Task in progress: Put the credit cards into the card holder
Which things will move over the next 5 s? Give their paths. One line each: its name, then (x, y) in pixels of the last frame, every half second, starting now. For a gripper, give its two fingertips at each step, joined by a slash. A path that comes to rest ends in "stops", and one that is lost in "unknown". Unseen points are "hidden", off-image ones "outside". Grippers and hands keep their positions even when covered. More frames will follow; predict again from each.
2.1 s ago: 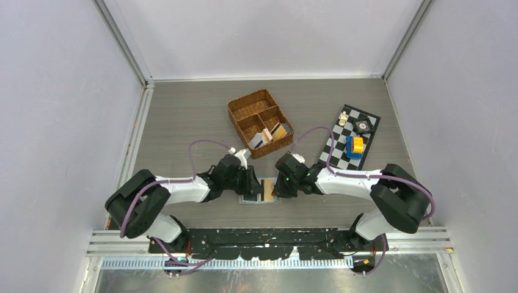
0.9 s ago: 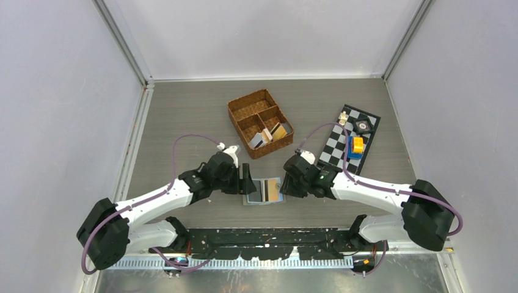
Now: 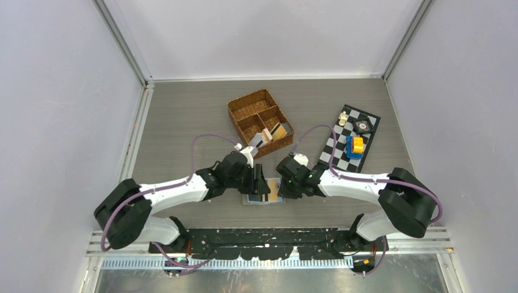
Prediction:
robot's left gripper: (261, 189)/(270, 190) (264, 193)/(272, 192) (259, 192)/(268, 192) (263, 195)/(272, 194) (264, 195)/(273, 195) (265, 195)/(274, 196) stops

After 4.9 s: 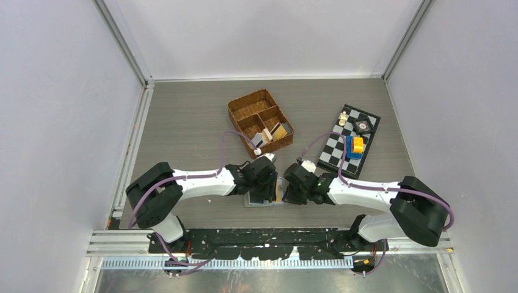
gold card with black stripe: (275, 191) (275, 191) (275, 192) (275, 192) (275, 192) (275, 192) (275, 192) (272, 190) (268, 187) (262, 189) (262, 187)
robot's left gripper: (267, 197)/(276, 199) (267, 197)/(280, 200) (254, 184)/(270, 187) (242, 190)/(257, 191) (243, 193)/(254, 194) (245, 195)/(251, 195) (246, 195)/(251, 195) (247, 194)/(250, 195) (248, 194)/(251, 194) (249, 193)/(252, 194) (237, 192)/(247, 193)
robot's right gripper: (284, 200)/(284, 200) (285, 200)/(286, 200) (285, 195)/(290, 196) (279, 195)/(283, 197) (280, 196)/(283, 198) (283, 197)/(287, 199) (282, 198)/(284, 199) (278, 193)/(278, 193) (267, 190)/(267, 190) (266, 191)/(266, 191) (286, 196)/(288, 197)

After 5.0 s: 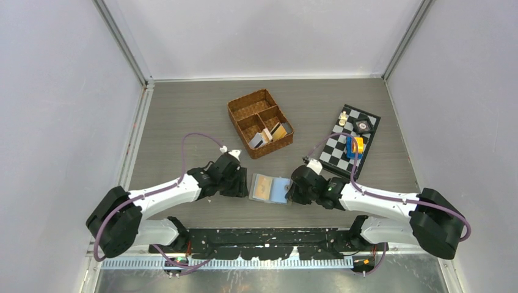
robot's left gripper: (237, 192)/(247, 193) (231, 183)/(250, 184) stops
robot's right gripper: (286, 196)/(288, 197) (282, 167)/(301, 169) (271, 143)/(290, 140) (265, 139)/(282, 135) (270, 138)/(284, 134) (273, 136)/(285, 132) (274, 135)/(283, 132) (275, 133)/(279, 131) (276, 133)/(276, 132) stops

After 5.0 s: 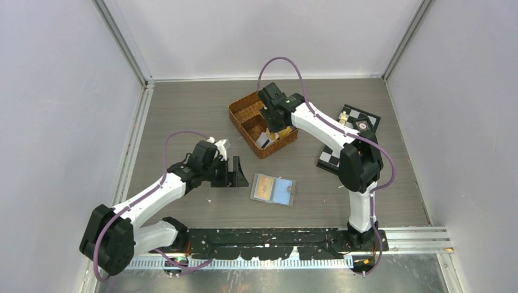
orange credit card: (279, 131) (279, 131) (279, 131) (278, 131) (275, 134) (267, 163) (261, 186) (261, 183) (266, 186) (272, 191) (276, 194)
robot's left gripper: (231, 184)/(248, 183) (232, 184)/(248, 183) (231, 184)/(247, 183) (232, 184)/(248, 183) (232, 181)/(248, 180) (238, 172)/(251, 175) (256, 183)/(260, 188) (259, 186)/(259, 187) (258, 177)/(259, 178) (244, 186)/(257, 187) (244, 192)/(256, 193)
robot's right gripper: (274, 131)/(274, 131) (272, 132)/(278, 129) (274, 135)/(278, 133) (274, 132)/(274, 132) (272, 126)/(272, 126) (277, 152)/(277, 152) (270, 180)/(270, 180) (269, 178)/(278, 172) (264, 174)/(264, 174) (280, 189)/(280, 189) (279, 192)/(279, 192)

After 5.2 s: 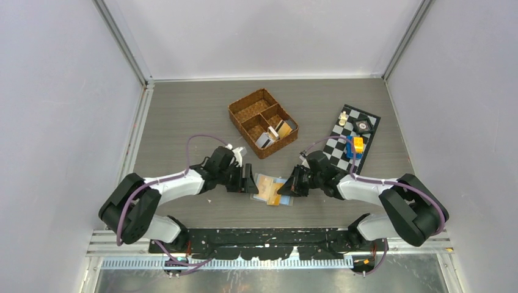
clear-sleeved card holder: (274, 190) (274, 190) (274, 190) (274, 190) (274, 190) (274, 190) (274, 190) (282, 192) (287, 194) stops
gold card with black stripe: (265, 188) (265, 188) (265, 188) (265, 188) (265, 188) (265, 188) (265, 187) (272, 190) (277, 193) stops
robot's left gripper: (247, 191)/(258, 191) (254, 189)/(258, 189) (254, 188)/(257, 189) (255, 188)/(257, 188) (255, 188)/(257, 188) (255, 188)/(257, 188) (255, 189)/(257, 189) (254, 189)/(257, 189) (260, 189)/(263, 188) (265, 191)/(266, 191) (265, 191)/(266, 191)

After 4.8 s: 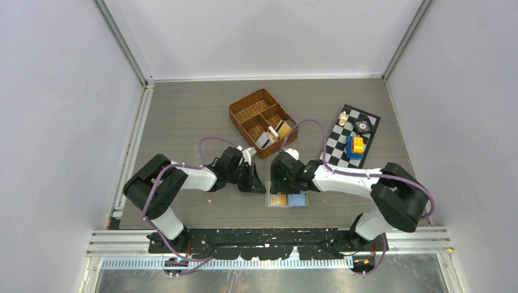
robot's left gripper: (265, 191)/(266, 191) (265, 192)/(265, 192) (261, 191)/(262, 191) (247, 186)/(257, 184) (220, 149)/(239, 149) (206, 154)/(226, 157) (205, 155)/(226, 158) (205, 155)/(226, 158) (205, 155)/(226, 158) (206, 155)/(227, 158) (210, 157)/(229, 160)
robot's right gripper: (271, 192)/(284, 192) (267, 193)/(283, 191) (264, 189)/(282, 187) (276, 160)/(295, 158) (271, 136)/(289, 132) (273, 135)/(288, 130) (275, 135)/(290, 129) (281, 132)/(293, 127) (283, 130)/(288, 128) (282, 129)/(282, 129) (284, 122)/(284, 122)

